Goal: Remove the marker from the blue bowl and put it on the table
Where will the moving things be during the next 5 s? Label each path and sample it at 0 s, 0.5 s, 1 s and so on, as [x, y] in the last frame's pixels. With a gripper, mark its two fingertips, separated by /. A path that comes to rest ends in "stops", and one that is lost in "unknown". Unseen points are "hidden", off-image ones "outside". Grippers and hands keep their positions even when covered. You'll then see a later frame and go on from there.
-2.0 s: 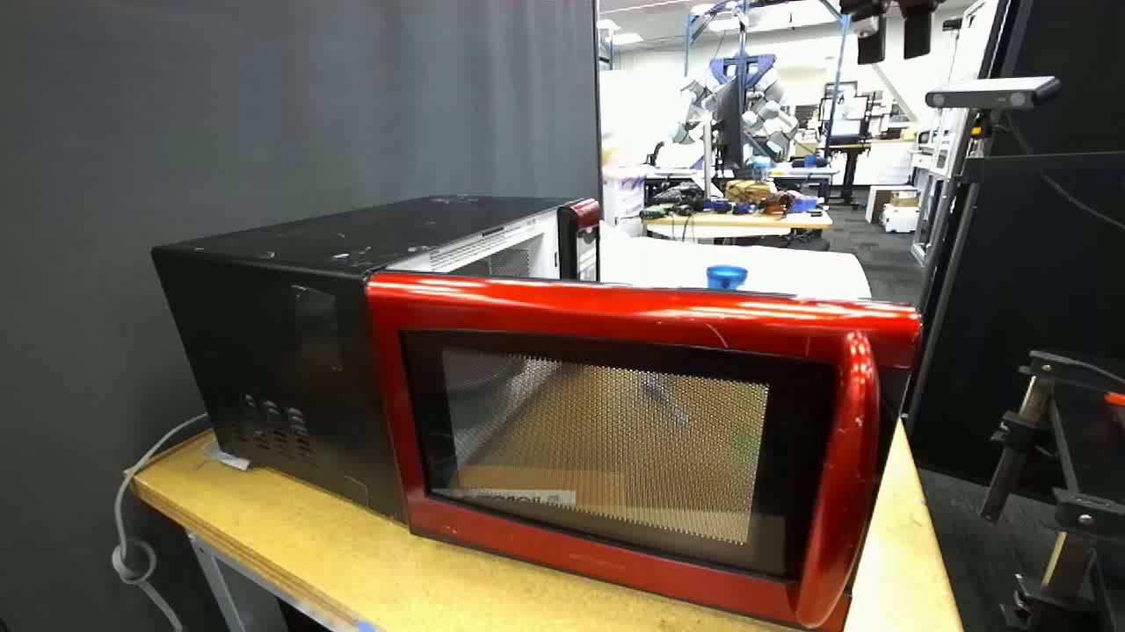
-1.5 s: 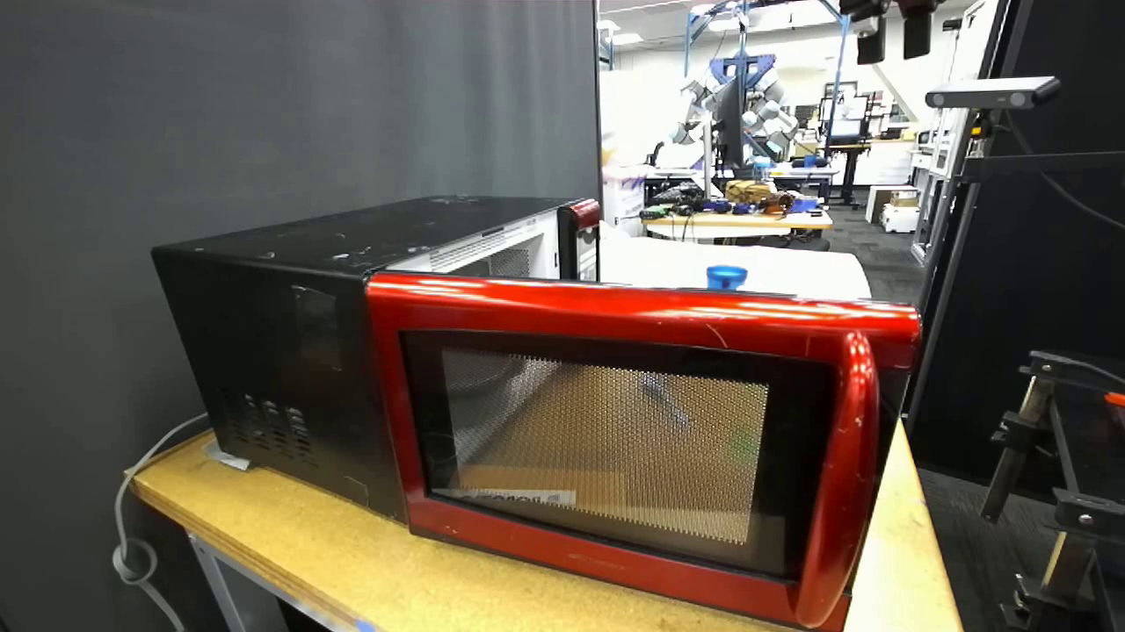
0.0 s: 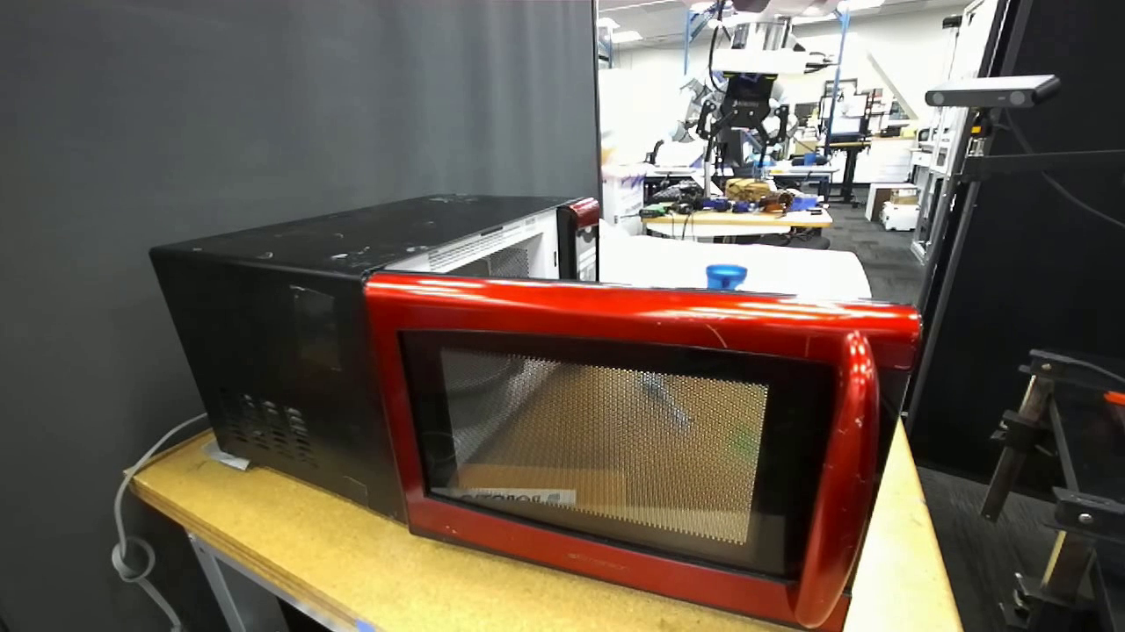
gripper: [758, 168]/[710, 162] [779, 206]/[729, 204] [782, 214]/[730, 212] [781, 214]/[730, 213] [780, 229]/[730, 229] [790, 238]/[740, 237] [757, 241]/[710, 235] [761, 251]/[716, 248] [770, 268]/[724, 266] [756, 270]/[711, 268] [749, 261]/[704, 258]

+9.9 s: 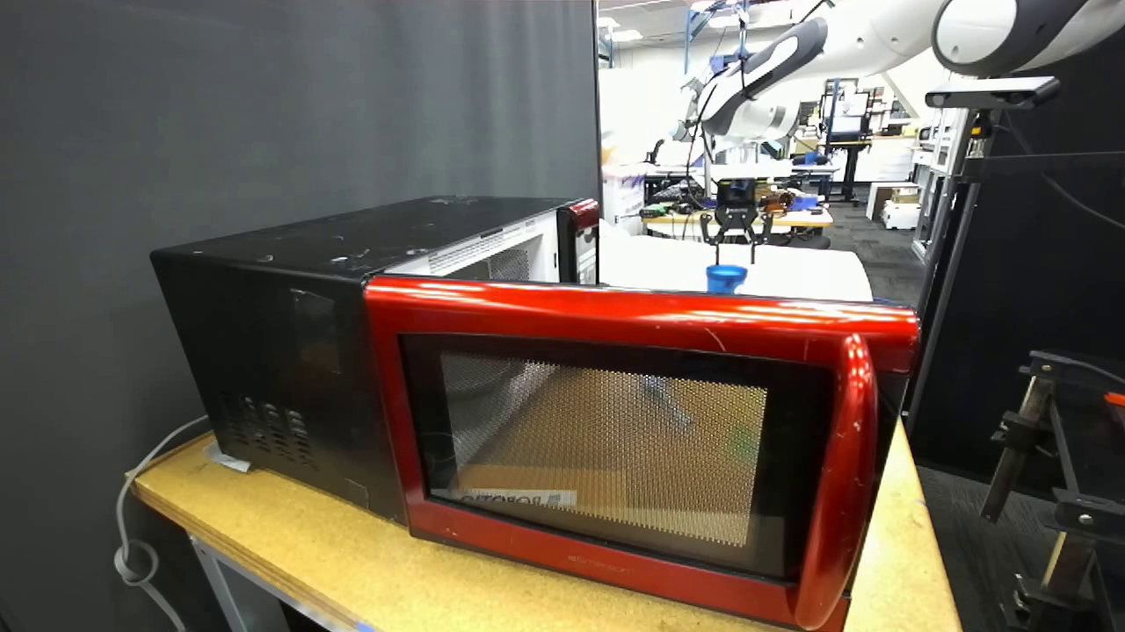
red and white marker: hidden hidden hidden hidden hidden hidden [722, 277] [718, 265] [711, 244] [705, 237] [699, 249]
gripper: [751, 264]/[719, 263] [743, 266]/[720, 266] [745, 269]/[715, 269] [744, 276]/[717, 276] [740, 282]/[718, 282] [736, 283]/[727, 283] [731, 268]/[722, 268] [727, 252]/[718, 251] [719, 224]/[711, 224] [716, 224]/[708, 223] [718, 240]/[712, 241]

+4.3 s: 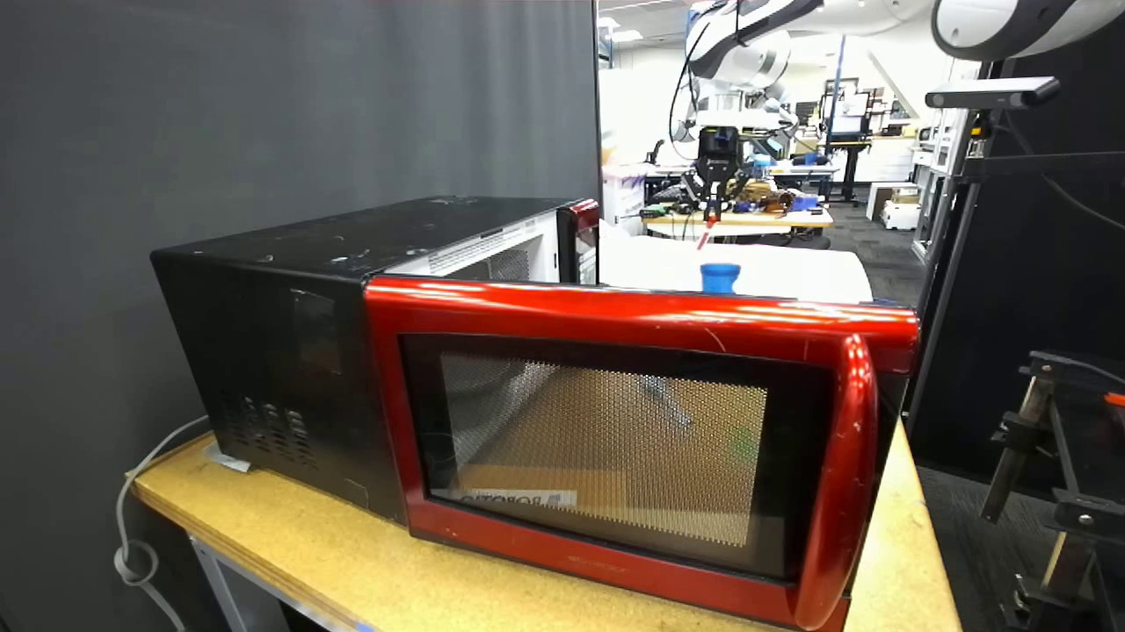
red and white marker: [707, 233] [701, 245] [696, 256] [692, 267] [704, 274] [714, 279] [712, 272] [701, 248] [722, 251] hidden hidden
gripper: [716, 221]/[707, 221] [721, 235]/[714, 236] [700, 243]/[695, 244] [713, 260]/[709, 261] [727, 265]/[723, 265] [739, 273]/[735, 274] [739, 272]/[735, 273] [725, 238]/[721, 238] [747, 240]/[742, 241] [784, 254]/[781, 255] [877, 363]/[876, 367]

